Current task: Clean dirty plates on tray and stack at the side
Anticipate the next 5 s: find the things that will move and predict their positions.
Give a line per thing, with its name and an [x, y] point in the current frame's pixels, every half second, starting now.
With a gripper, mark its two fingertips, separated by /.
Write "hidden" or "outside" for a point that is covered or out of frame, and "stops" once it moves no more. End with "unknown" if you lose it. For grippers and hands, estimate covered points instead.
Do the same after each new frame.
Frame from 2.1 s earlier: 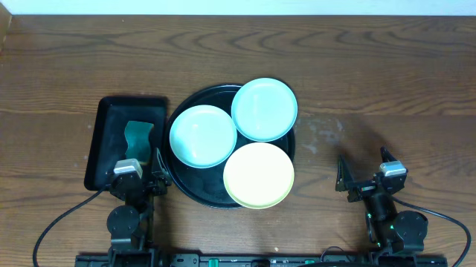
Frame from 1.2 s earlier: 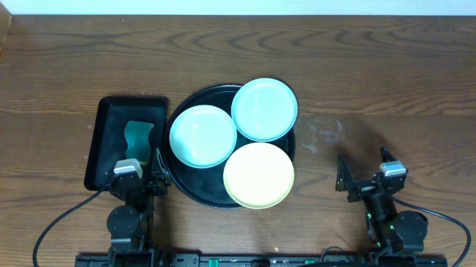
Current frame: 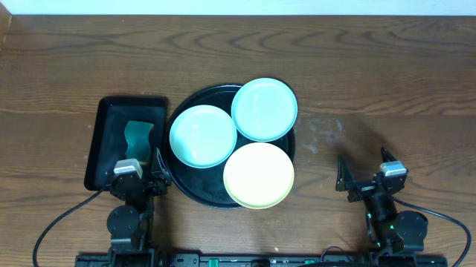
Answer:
robot's left gripper: [126, 155]/[156, 150] [126, 155]/[156, 150] [126, 155]/[156, 150] [131, 155]/[161, 152] [121, 139]/[155, 135] [123, 99]/[156, 96] [121, 102]/[151, 96] [93, 113]/[122, 102] [91, 116]/[121, 104] [89, 116]/[120, 105] [111, 136]/[136, 130]
robot's right gripper: [340, 155]/[379, 149] [340, 155]/[379, 149] [340, 155]/[380, 149] [339, 155]/[376, 148] [338, 118]/[374, 112] [295, 92]/[324, 87] [250, 106]/[267, 106] [235, 126]/[245, 126] [231, 136]/[239, 135] [234, 137]/[236, 137] [234, 136]/[234, 136]

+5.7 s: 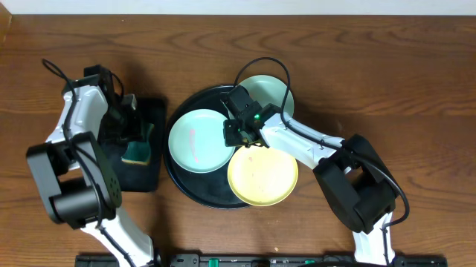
green and yellow sponge: [138, 142] [139, 145] [148, 120] [185, 138] [198, 141] [199, 142] [197, 144] [195, 147] [190, 129] [154, 108] [121, 119]
robot's left gripper: [130, 146]/[147, 143] [140, 147]/[141, 147] [151, 118]/[153, 118] [182, 140]/[184, 139] [202, 142]/[204, 142] [194, 145]/[196, 144] [209, 146]/[210, 146] [195, 152]/[197, 152] [191, 134]/[192, 133] [146, 105]/[148, 104] [113, 115]/[115, 114]
robot's right gripper: [234, 136]/[234, 136] [234, 136]/[234, 136] [234, 136]/[234, 136] [234, 136]/[234, 136] [235, 136]/[235, 136] [235, 136]/[235, 136] [235, 136]/[235, 136] [233, 137]/[233, 137] [233, 137]/[233, 137] [231, 137]/[231, 137] [234, 123]/[234, 123]

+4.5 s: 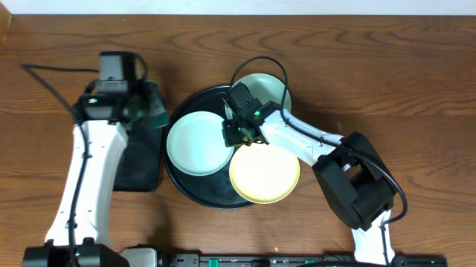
mint green plate: [200, 143] [206, 142] [208, 116] [210, 117] [230, 117] [280, 118] [329, 119] [333, 129] stops
yellow plate: [264, 171] [266, 168] [266, 168] [266, 168] [266, 168] [266, 168] [266, 168] [266, 168] [266, 168] [264, 168] [247, 173]
green and yellow sponge: [154, 108] [121, 119] [121, 119] [121, 119] [121, 119] [122, 120] stops
robot's left gripper: [146, 105]/[148, 104] [113, 115]/[115, 114] [113, 115]/[114, 114] [113, 115]/[114, 114] [113, 116]/[115, 115] [113, 118]/[115, 117] stops
robot's right gripper: [231, 137]/[231, 137] [234, 123]/[234, 123] [233, 107]/[233, 107] [231, 105]/[231, 105] [239, 113]/[239, 113] [302, 91]/[302, 91] [365, 119]/[365, 119] [366, 129]/[373, 131] [312, 138]/[325, 138] [291, 169]/[299, 169] [271, 155]/[271, 155]

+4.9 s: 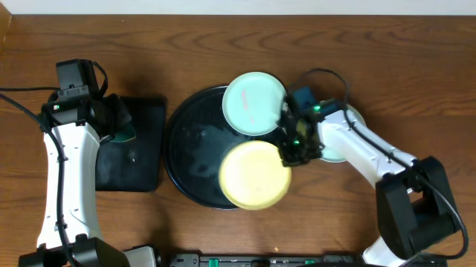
yellow plate: [255, 175] [214, 165] [214, 168] [213, 168] [213, 167] [212, 167] [208, 158] [209, 159] [210, 160] [210, 158] [211, 156]
green and yellow sponge: [122, 123] [122, 123] [135, 125] [164, 128] [195, 156] [205, 170] [199, 158] [200, 157] [202, 156] [204, 153] [205, 149]
robot's left gripper: [114, 120]/[116, 119] [114, 120]/[116, 119] [129, 122]/[131, 121] [164, 123]/[166, 123] [197, 155]/[199, 155] [210, 170]/[211, 169] [196, 157]/[198, 157] [194, 158]/[196, 158] [202, 153]/[203, 153] [213, 158]/[214, 158] [205, 145]/[207, 145]
robot's right gripper: [285, 163]/[285, 163] [245, 158]/[245, 158] [240, 151]/[249, 149] [242, 148]/[242, 148] stops

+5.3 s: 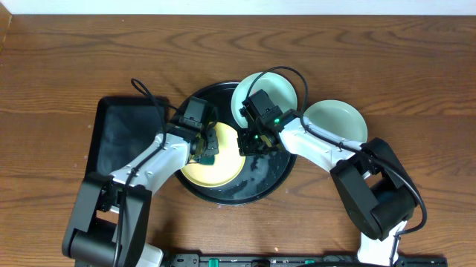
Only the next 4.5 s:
yellow plate: [211, 154] [211, 156] [211, 157] [211, 158] [224, 148] [232, 129] [231, 121] [237, 127] [284, 107] [339, 109]
green and yellow sponge: [206, 147] [186, 139] [166, 131] [146, 123] [128, 126] stops
robot's left gripper: [206, 149]/[208, 148] [218, 153]/[220, 153] [186, 140]/[187, 140] [138, 120]/[140, 119] [122, 123]/[124, 122] stops
robot's right gripper: [242, 148]/[242, 148] [244, 147]/[244, 147] [243, 148]/[243, 148] [241, 149]/[241, 149] [258, 127]/[258, 127] [256, 119]/[256, 119] [253, 115]/[253, 115] [262, 124]/[262, 124] [315, 99]/[315, 99] [386, 111]/[386, 111]

